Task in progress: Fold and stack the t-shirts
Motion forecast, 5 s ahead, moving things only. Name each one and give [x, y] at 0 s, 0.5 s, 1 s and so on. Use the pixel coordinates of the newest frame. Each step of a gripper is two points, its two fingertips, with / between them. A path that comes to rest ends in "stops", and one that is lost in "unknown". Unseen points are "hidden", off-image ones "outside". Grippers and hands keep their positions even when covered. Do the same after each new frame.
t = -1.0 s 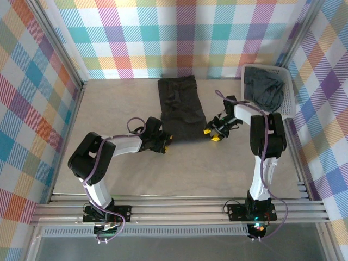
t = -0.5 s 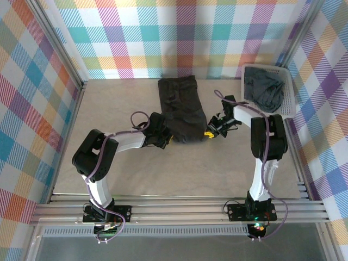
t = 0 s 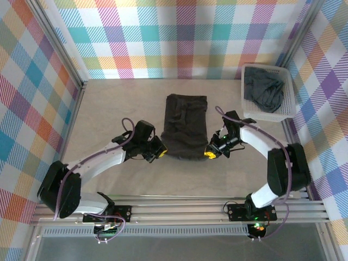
dark gray t-shirt: [185, 128] [188, 119] [190, 116] [189, 115] [189, 114] [176, 109] [130, 99] [112, 90] stops
robot's left gripper: [165, 152]/[165, 151] [168, 127]/[169, 126] [167, 102]/[172, 95] [171, 114]/[177, 104] [199, 131]/[203, 119] [191, 119]/[191, 118] [131, 109]/[131, 108] [118, 100]/[119, 94] [116, 101]/[122, 84] [92, 118]/[108, 104] [92, 151]/[112, 143]
robot's right gripper: [206, 155]/[206, 155] [209, 128]/[209, 128] [204, 94]/[207, 98] [208, 92]/[213, 98] [214, 103]/[218, 110] [216, 103]/[220, 110] [214, 105]/[218, 112] [210, 100]/[213, 107] [210, 91]/[215, 103] [228, 91]/[242, 102] [236, 133]/[256, 137]

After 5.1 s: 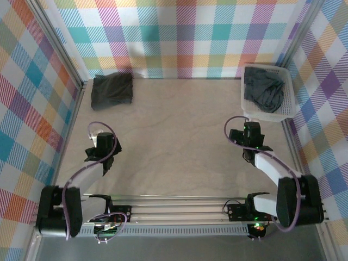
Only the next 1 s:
robot's left gripper: [93, 150]/[112, 142] [97, 135]/[114, 128] [106, 131]/[124, 127]
robot's right gripper: [235, 132]/[254, 136] [235, 125]/[253, 127] [233, 126]/[251, 128]

